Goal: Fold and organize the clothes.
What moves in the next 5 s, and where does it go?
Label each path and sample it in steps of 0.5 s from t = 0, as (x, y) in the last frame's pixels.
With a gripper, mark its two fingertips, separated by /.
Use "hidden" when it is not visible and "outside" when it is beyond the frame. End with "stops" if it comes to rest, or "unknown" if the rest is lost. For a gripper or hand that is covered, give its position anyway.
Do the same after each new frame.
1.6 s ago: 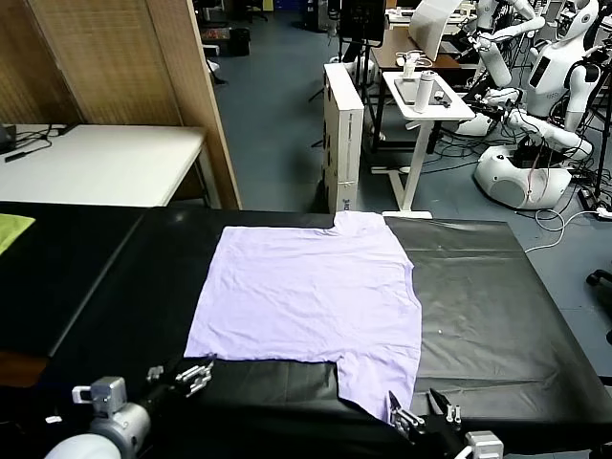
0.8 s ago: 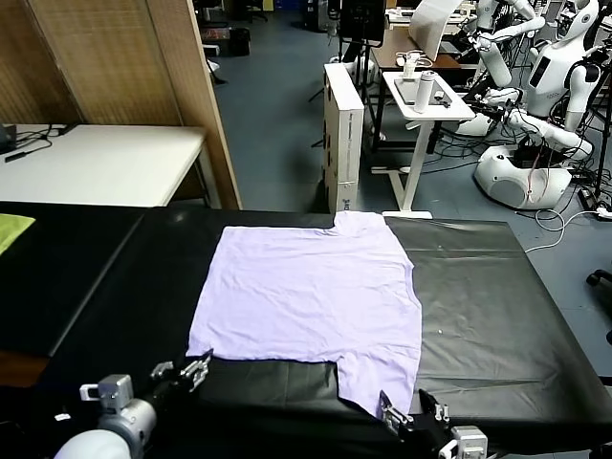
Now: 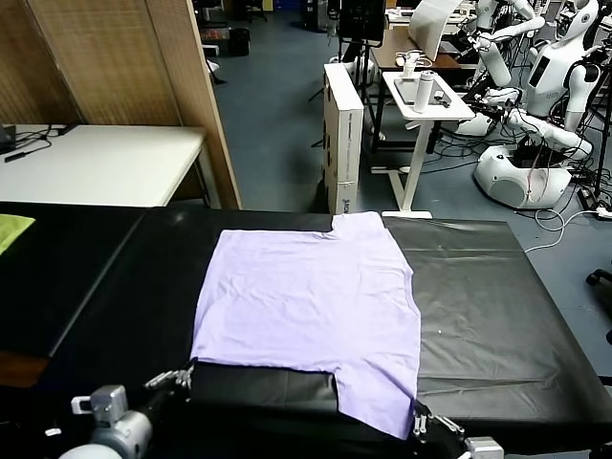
lavender t-shirt: (318, 310) (317, 305) (316, 299) (317, 293) (318, 286) (318, 285) (315, 285) (314, 285) (314, 285) (313, 288) (309, 303)
robot's left gripper: (198, 359)/(202, 358) (190, 364)/(193, 363) (197, 332)/(200, 331) (212, 309)/(216, 308) (217, 297)/(220, 297) (215, 289)/(218, 289) (202, 287)/(221, 287) (190, 295)/(225, 295) (187, 307)/(222, 306) (202, 312)/(207, 312) (189, 329)/(192, 329)
robot's right gripper: (418, 405)/(414, 405) (423, 379)/(419, 379) (422, 332)/(419, 332) (420, 301)/(417, 301) (414, 282)/(411, 282) (410, 283)/(406, 283) (425, 289)/(390, 291) (433, 323)/(395, 328) (416, 333)/(400, 335) (416, 340)/(413, 341) (426, 359)/(423, 360)

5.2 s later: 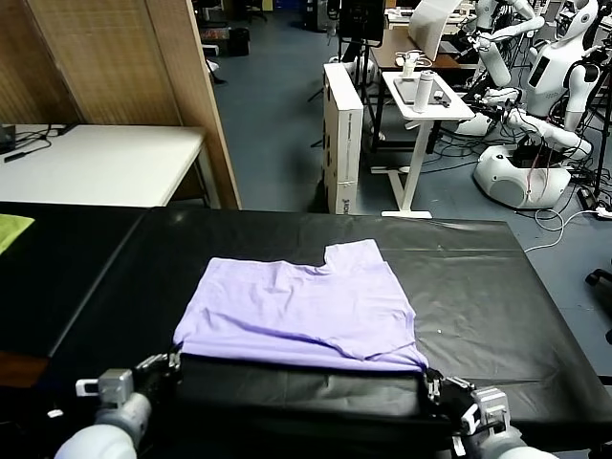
robot's left gripper: (183, 341)/(187, 341) (168, 359)/(191, 358) (154, 349)/(195, 347) (182, 299)/(216, 295) (184, 263)/(214, 259) (191, 257)/(221, 253) (193, 263)/(222, 259) (195, 272)/(224, 268) (199, 275)/(223, 272) (204, 274)/(221, 273) (207, 271)/(217, 270)
robot's right gripper: (424, 368)/(420, 369) (441, 370)/(400, 380) (431, 327)/(392, 337) (417, 269)/(384, 275) (405, 250)/(374, 254) (396, 251)/(365, 254) (391, 258)/(364, 262) (392, 264)/(368, 267) (389, 257)/(366, 260) (385, 260)/(373, 261) (380, 262)/(377, 262)

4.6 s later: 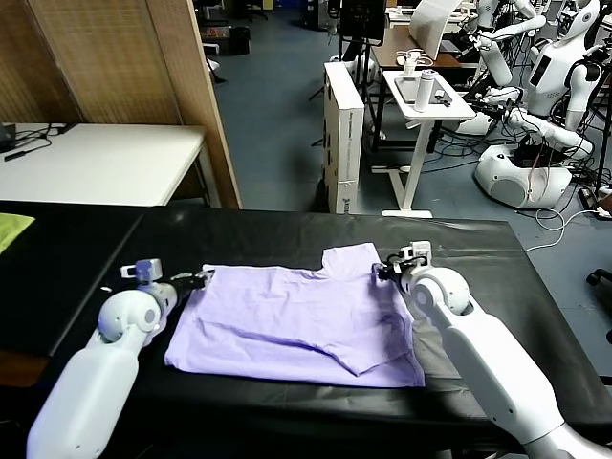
lavender t-shirt: (300, 322) (300, 322) (300, 322) (299, 323) (295, 329) (294, 337) (294, 343) stops
robot's left gripper: (206, 273)/(220, 272) (207, 271)/(216, 270) (208, 268)/(213, 267) (203, 272)/(208, 271) (194, 278)/(199, 278) (184, 298)/(189, 297) (176, 308)/(182, 307) (179, 318)/(185, 317) (152, 329)/(188, 322) (136, 311)/(174, 303) (166, 301)/(200, 295)
robot's right gripper: (384, 261)/(374, 262) (379, 262)/(377, 262) (377, 261)/(375, 261) (388, 256)/(385, 257) (394, 279)/(391, 280) (392, 313)/(389, 314) (394, 329)/(391, 330) (394, 336)/(390, 337) (412, 325)/(377, 336) (420, 302)/(385, 309) (422, 302)/(389, 306)

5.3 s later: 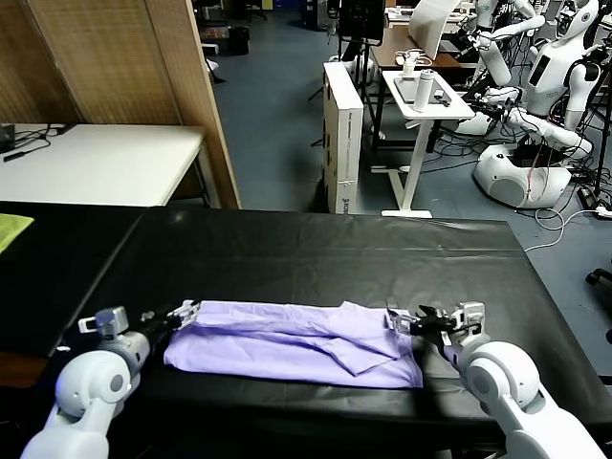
lavender t-shirt: (294, 343) (298, 340) (302, 337) (309, 327) (310, 327) (310, 327) (310, 327) (310, 327) (305, 327) (298, 326) (270, 325)
robot's left gripper: (172, 304)/(205, 298) (173, 308)/(206, 301) (194, 299)/(198, 298) (207, 284)/(210, 284) (182, 289)/(213, 282) (185, 301)/(210, 295) (182, 312)/(207, 307) (194, 316)/(217, 311) (206, 317)/(223, 313) (211, 316)/(216, 315) (181, 314)/(184, 313)
robot's right gripper: (420, 303)/(387, 306) (408, 308)/(394, 309) (406, 302)/(403, 302) (411, 289)/(405, 289) (435, 263)/(401, 265) (463, 270)/(425, 273) (474, 281)/(435, 283) (474, 283)/(435, 285) (469, 283)/(430, 285) (462, 281)/(424, 284) (461, 279)/(423, 280)

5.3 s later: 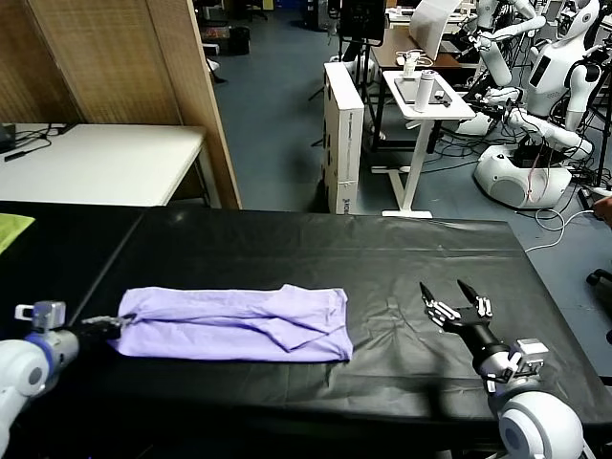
lavender t-shirt: (235, 324) (210, 318) (236, 318) (249, 317) (252, 319) stops
robot's left gripper: (142, 315)/(146, 315) (109, 297)/(113, 297) (198, 294)/(201, 294) (258, 291)/(262, 291) (276, 301)/(279, 301) (279, 306)/(282, 306) (280, 311)/(290, 311) (244, 283)/(275, 282) (203, 284)/(236, 282) (198, 296)/(231, 293) (197, 297)/(231, 294)
robot's right gripper: (459, 277)/(421, 279) (460, 282)/(422, 283) (465, 295)/(426, 296) (472, 294)/(432, 295) (468, 295)/(429, 296) (464, 296)/(425, 297) (458, 292)/(420, 294) (409, 284)/(373, 295) (317, 296)/(284, 321) (307, 302)/(277, 328) (328, 314)/(295, 337)

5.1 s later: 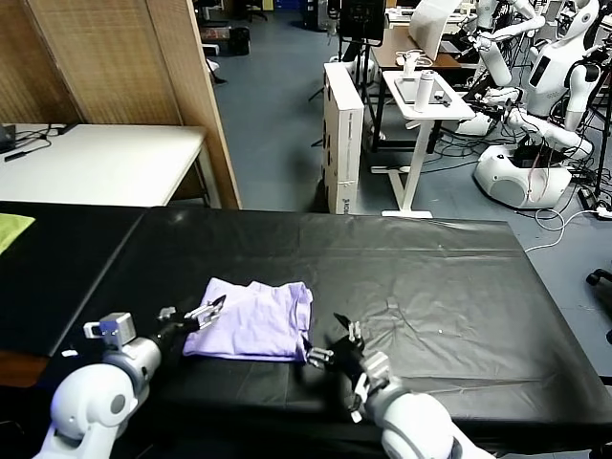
robot's left gripper: (196, 297)/(230, 295) (189, 294)/(222, 291) (182, 296)/(215, 293) (180, 298)/(213, 295) (179, 297)/(212, 294) (180, 298)/(211, 291) (190, 305)/(215, 292) (198, 311)/(219, 295) (201, 312)/(220, 296) (202, 309)/(216, 296) (207, 302)/(209, 300)
robot's right gripper: (332, 312)/(298, 334) (341, 286)/(305, 299) (318, 282)/(291, 289) (304, 292)/(301, 292) (307, 295)/(300, 296) (356, 265)/(322, 270) (366, 266)/(331, 270) (366, 268)/(332, 272) (364, 270)/(329, 274) stops

